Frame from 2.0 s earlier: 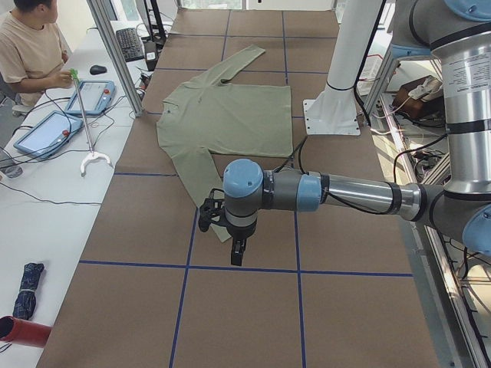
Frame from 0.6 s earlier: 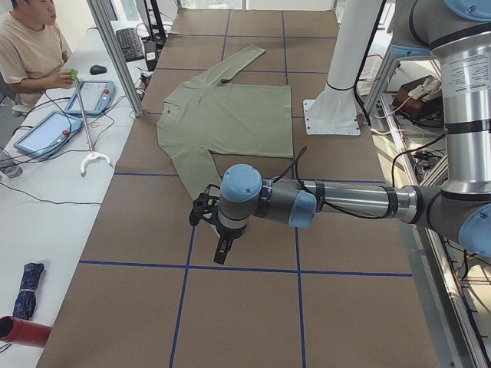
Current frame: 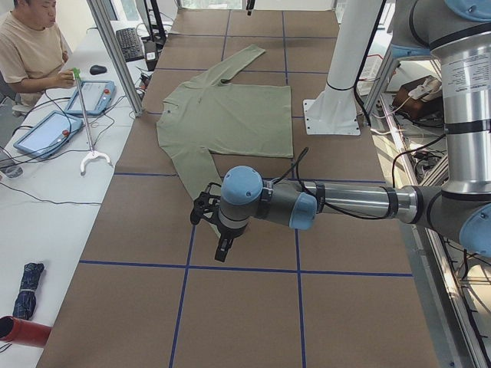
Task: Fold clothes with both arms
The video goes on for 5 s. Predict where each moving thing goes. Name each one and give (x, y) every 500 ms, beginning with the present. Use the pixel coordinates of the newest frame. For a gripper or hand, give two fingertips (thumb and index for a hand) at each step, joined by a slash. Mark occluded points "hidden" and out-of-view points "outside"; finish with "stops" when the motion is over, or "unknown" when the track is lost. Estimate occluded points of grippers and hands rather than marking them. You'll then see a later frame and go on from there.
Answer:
human hand on the left: (72, 72)/(77, 77) (72, 70)/(77, 76) (70, 74)/(74, 76) (69, 74)/(74, 76) (68, 74)/(74, 76) (67, 74)/(73, 76) (66, 73)/(71, 76) (66, 72)/(69, 76) (66, 61)/(69, 65) (67, 46)/(70, 49) (63, 47)/(67, 49)
human hand on the right: (62, 61)/(64, 65) (62, 61)/(64, 65) (62, 61)/(64, 65) (62, 61)/(64, 65) (62, 61)/(64, 65) (62, 61)/(64, 65) (62, 61)/(63, 66) (62, 62)/(63, 66) (59, 66)/(59, 71) (56, 71)/(54, 75) (60, 61)/(60, 64)
robot's right gripper: (249, 16)/(247, 11) (250, 37)/(250, 33) (252, 46)/(252, 41) (253, 47)/(252, 43) (253, 48)/(253, 44) (253, 49)/(253, 45) (252, 48)/(252, 47) (250, 47)/(250, 47) (245, 41)/(245, 41) (225, 42)/(225, 41) (208, 54)/(208, 54)

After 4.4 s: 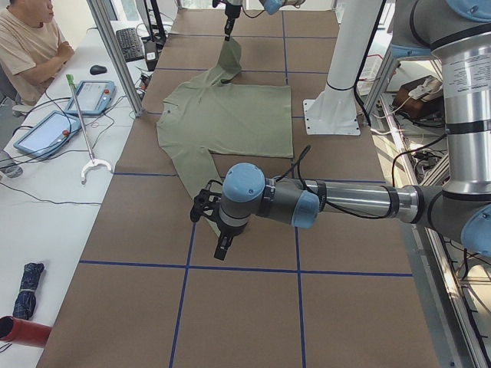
human hand on the left: (68, 46)/(71, 49) (64, 47)/(67, 49) (60, 48)/(64, 49) (58, 48)/(62, 49) (64, 49)/(69, 51) (71, 49)/(76, 52) (70, 50)/(75, 53) (67, 51)/(72, 54) stops
human hand on the right: (56, 72)/(53, 77) (60, 62)/(60, 66) (63, 52)/(66, 55) (67, 44)/(72, 47) (70, 52)/(73, 56) (72, 59)/(74, 65) (72, 61)/(73, 68) stops
robot's left gripper: (220, 254)/(231, 227) (221, 255)/(231, 228) (221, 256)/(231, 230) (223, 257)/(232, 231) (216, 252)/(227, 226) (179, 211)/(198, 190) (199, 195)/(218, 179) (221, 210)/(236, 194) (234, 223)/(248, 209) (236, 229)/(249, 215) (236, 229)/(246, 218)
robot's right gripper: (227, 42)/(227, 41) (210, 51)/(210, 51) (206, 97)/(206, 97) (202, 111)/(202, 110) (194, 113)/(203, 105) (191, 95)/(201, 86) (198, 62)/(202, 53) (221, 35)/(219, 27) (232, 25)/(229, 18) stops

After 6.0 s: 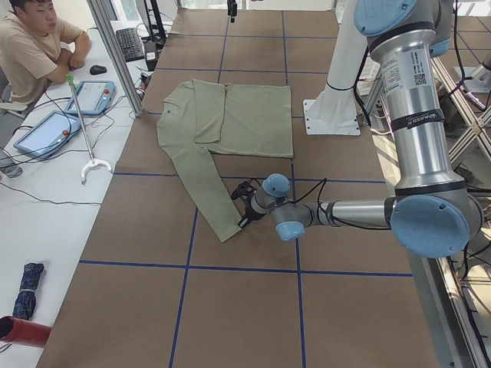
olive green long-sleeve shirt: (219, 134) (219, 131) (220, 128) (220, 124) (223, 120) stops
robot's left gripper: (240, 226)/(245, 221) (240, 214)/(240, 214) (209, 171)/(209, 171) (186, 123)/(186, 123) (192, 80)/(192, 80) (215, 72)/(215, 72) (224, 75)/(225, 74) (226, 79)/(235, 68) (216, 93)/(227, 82) (193, 115)/(208, 105) (187, 126)/(204, 116)
robot's right gripper: (233, 24)/(230, 17) (232, 24)/(230, 17) (232, 23)/(230, 17) (232, 23)/(229, 16) (232, 22)/(229, 16) (232, 22)/(229, 16) (232, 22)/(229, 16) (229, 23)/(226, 17) (222, 40)/(220, 33) (214, 68)/(214, 59) (212, 98)/(214, 88)

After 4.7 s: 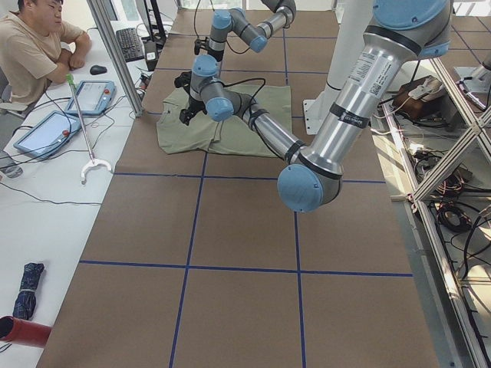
robot's left gripper: (188, 124)/(204, 114) (187, 127)/(204, 117) (187, 127)/(204, 117) (187, 127)/(204, 117) (187, 127)/(204, 117) (188, 126)/(204, 115) (189, 125)/(205, 114) (189, 125)/(205, 114) (189, 125)/(205, 114) (203, 131)/(216, 117) (236, 137)/(243, 120)
robot's right gripper: (211, 83)/(212, 73) (216, 107)/(217, 97) (220, 112)/(221, 104) (222, 112)/(222, 106) (223, 111)/(223, 107) (222, 105)/(222, 105) (213, 85)/(213, 85) (207, 75)/(207, 75) (208, 82)/(207, 73) (220, 81)/(221, 71) (252, 76)/(254, 69)

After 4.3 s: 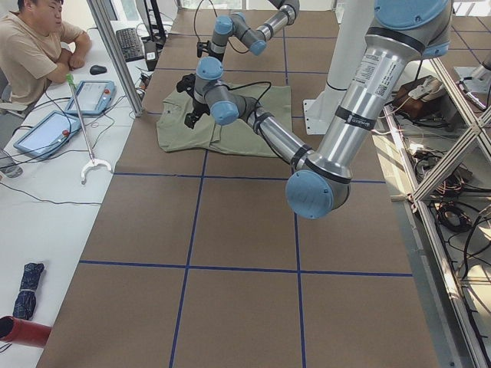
robot's left gripper: (193, 128)/(208, 115) (223, 134)/(233, 118) (252, 143)/(256, 126) (277, 149)/(276, 136) (288, 158)/(287, 145) (290, 157)/(288, 148) (291, 159)/(289, 151) (290, 157)/(289, 153) (290, 153)/(290, 152) (291, 142)/(291, 141) (291, 140)/(291, 139)
robot's right gripper: (212, 83)/(212, 72) (239, 77)/(241, 69) (265, 77)/(269, 71) (272, 77)/(276, 72) (272, 78)/(277, 72) (272, 78)/(277, 72) (272, 78)/(277, 72) (273, 78)/(277, 72) (275, 79)/(279, 73) (284, 83)/(289, 78) (286, 88)/(290, 82)

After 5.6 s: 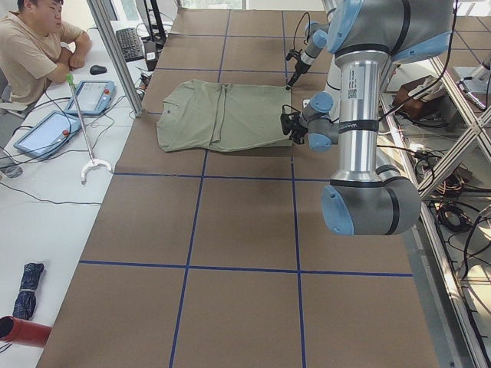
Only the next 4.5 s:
olive green long-sleeve shirt: (224, 116) (224, 116) (227, 115) (239, 111) (240, 112) (232, 117) (229, 118) stops
robot's left gripper: (291, 139)/(291, 138) (291, 138)/(291, 138) (291, 135)/(291, 135) (306, 106)/(306, 106) (305, 92)/(305, 91) (259, 103)/(259, 102) (220, 113)/(220, 112) (201, 130)/(201, 130) (195, 141)/(195, 141) (198, 141)/(201, 134)
robot's right gripper: (287, 90)/(291, 85) (288, 90)/(289, 87) (288, 86)/(288, 85) (297, 57)/(298, 57) (293, 46)/(293, 46) (264, 53)/(264, 52) (232, 61)/(232, 60) (213, 70)/(213, 69) (209, 73)/(209, 73) (210, 80)/(213, 76)

